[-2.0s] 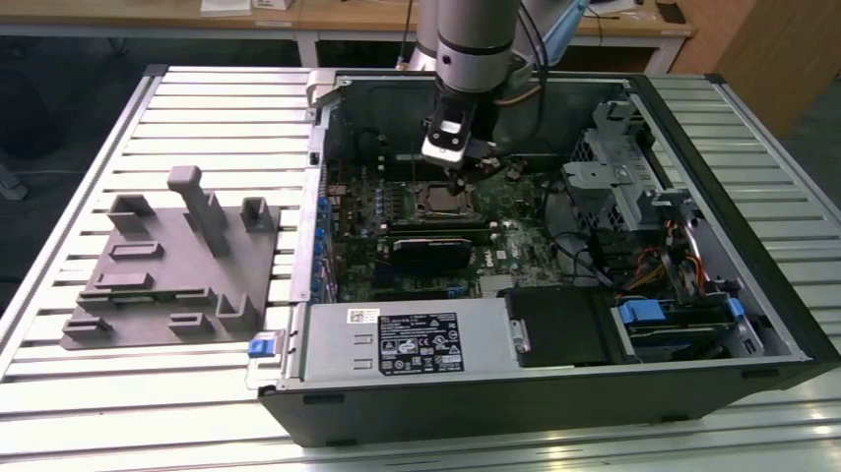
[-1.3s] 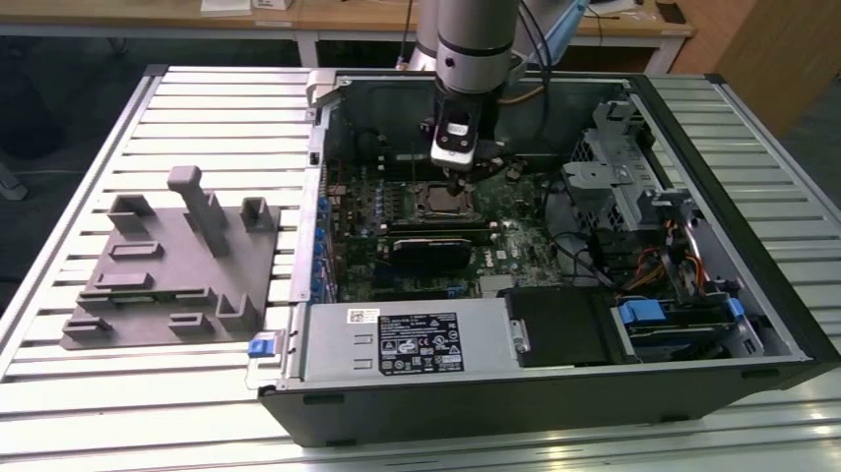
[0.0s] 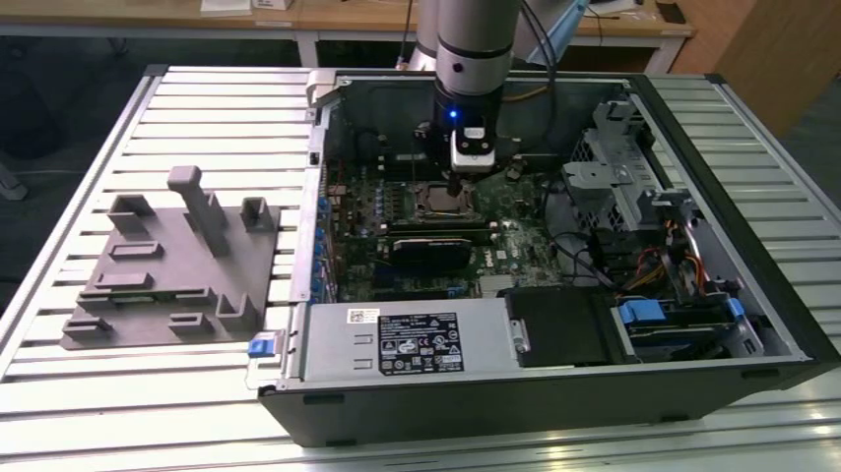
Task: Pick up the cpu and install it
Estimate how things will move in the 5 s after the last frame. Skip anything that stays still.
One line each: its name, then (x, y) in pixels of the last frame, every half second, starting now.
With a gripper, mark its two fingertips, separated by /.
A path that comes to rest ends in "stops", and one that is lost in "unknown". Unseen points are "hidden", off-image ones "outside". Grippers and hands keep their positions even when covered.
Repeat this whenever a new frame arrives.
thin metal CPU socket lever: (463, 203) (463, 203) (462, 203) (462, 204) (461, 204) (459, 206) (456, 207) (452, 209) stops
gripper: (456, 198)/(456, 198) (456, 198)/(455, 198) (455, 198)/(455, 198) (455, 198)/(454, 198) (455, 199)/(454, 199) (450, 200)/(450, 200) (442, 202)/(442, 202) (438, 205)/(438, 205) (433, 205)/(432, 205) stops

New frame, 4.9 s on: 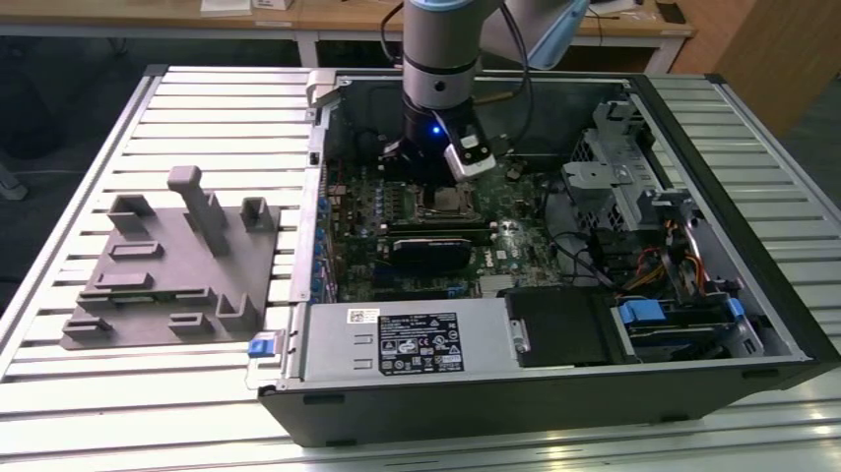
gripper: (430, 206)/(430, 206) (427, 206)/(426, 206) (424, 206)/(424, 206) (424, 206)/(424, 206) (424, 206)/(424, 206) (424, 207)/(424, 207) (424, 206)/(424, 206) (424, 203)/(424, 203) (425, 195)/(424, 195) (425, 187)/(425, 187) (426, 187)/(425, 187)

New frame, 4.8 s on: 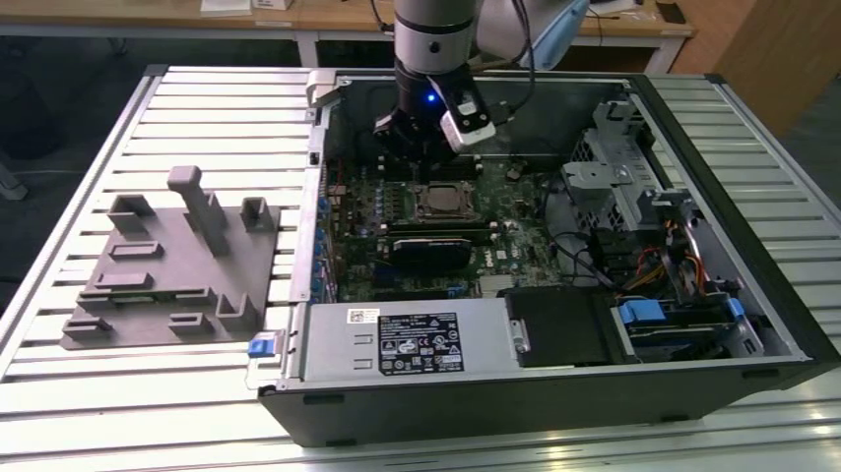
gripper: (426, 187)/(425, 187) (428, 187)/(428, 187) (442, 186)/(442, 186) (449, 186)/(449, 186) (450, 182)/(449, 182) (450, 181)/(449, 181) (450, 181)/(449, 181) (449, 181)/(448, 181) (439, 182)/(439, 182) (426, 182)/(425, 182) (413, 182)/(413, 182)

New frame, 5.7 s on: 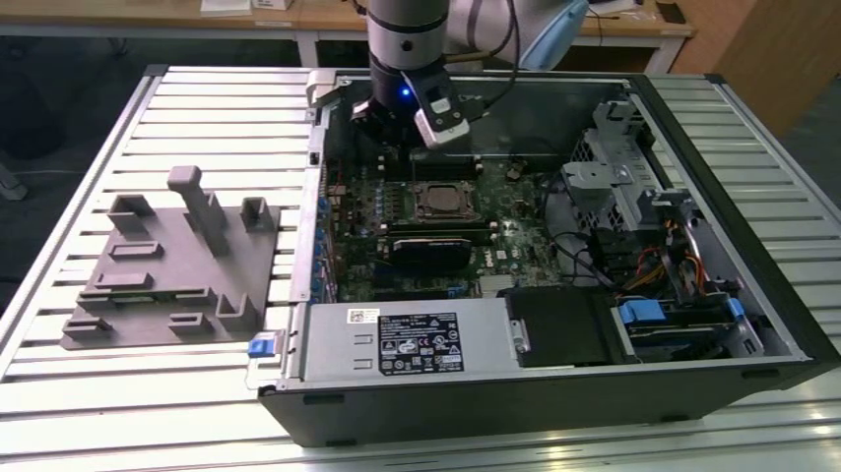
thin metal CPU socket lever: (414, 167) (414, 167) (415, 167) (417, 167) (430, 170) (438, 172) stops
gripper: (406, 170)/(406, 170) (405, 162)/(405, 162) (405, 162)/(405, 162) (411, 162)/(411, 162) (424, 162)/(423, 162) (430, 162)/(429, 162) (431, 163)/(431, 163) (436, 166)/(435, 166) (439, 168)/(438, 168) (440, 172)/(439, 172) (441, 175)/(441, 175)

